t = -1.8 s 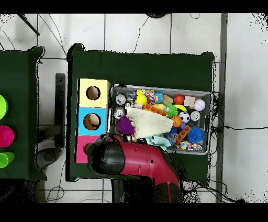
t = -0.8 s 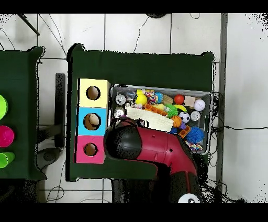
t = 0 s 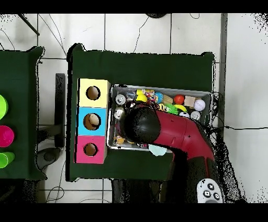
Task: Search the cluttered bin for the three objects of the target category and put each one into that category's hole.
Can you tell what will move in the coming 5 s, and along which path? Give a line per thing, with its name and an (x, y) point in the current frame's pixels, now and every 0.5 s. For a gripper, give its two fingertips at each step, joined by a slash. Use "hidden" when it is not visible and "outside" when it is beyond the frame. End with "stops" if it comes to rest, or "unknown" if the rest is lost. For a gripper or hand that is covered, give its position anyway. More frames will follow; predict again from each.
gripper: (138, 103)/(148, 104) (138, 93)/(148, 93) (130, 84)/(140, 84) (126, 88)/(136, 88) (128, 90)/(137, 90) (130, 89)/(139, 89) (133, 91)/(142, 91) (135, 93)/(143, 93) (135, 94)/(143, 94) (135, 94)/(143, 94) (134, 100)/(143, 100)

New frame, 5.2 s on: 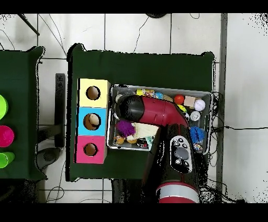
gripper: (134, 102)/(142, 102) (133, 108)/(141, 108) (133, 109)/(141, 109) (134, 107)/(142, 107) (134, 113)/(142, 113) (135, 115)/(142, 115) (134, 112)/(142, 113) (131, 110)/(139, 110) (130, 109)/(138, 109) (128, 107)/(136, 107) (127, 106)/(135, 107)

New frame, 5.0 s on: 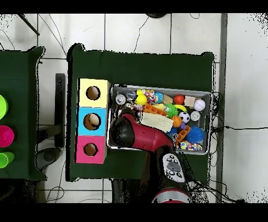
gripper: (127, 106)/(135, 107) (130, 108)/(138, 109) (134, 109)/(142, 110) (134, 113)/(142, 114) (135, 114)/(143, 115) (135, 112)/(142, 113) (135, 111)/(142, 112) (137, 111)/(137, 111) stops

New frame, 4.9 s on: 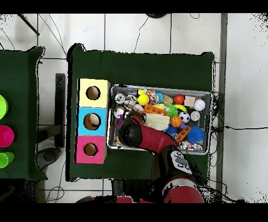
purple spiky ball: (125, 123) (125, 123) hidden hidden hidden (119, 129) (119, 129) hidden hidden hidden (117, 134)
gripper: (136, 110)/(137, 110) (136, 110)/(136, 110) (133, 113)/(134, 113) (131, 117)/(131, 118) (131, 119)/(132, 119) (128, 121)/(135, 122) (126, 120)/(134, 121) (128, 118)/(136, 119) (124, 118)/(132, 120) (123, 117)/(131, 119) (128, 114)/(136, 116)

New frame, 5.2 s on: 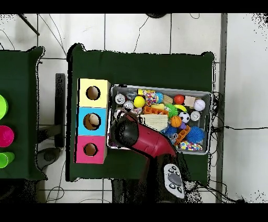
gripper: (128, 113)/(136, 116) (131, 111)/(139, 113) (133, 108)/(140, 110) (131, 108)/(139, 111) (129, 108)/(137, 111) (129, 109)/(136, 111) (129, 111)/(137, 113) (130, 111)/(137, 113) (130, 112)/(137, 114) (130, 113)/(138, 115) (132, 115)/(139, 116)

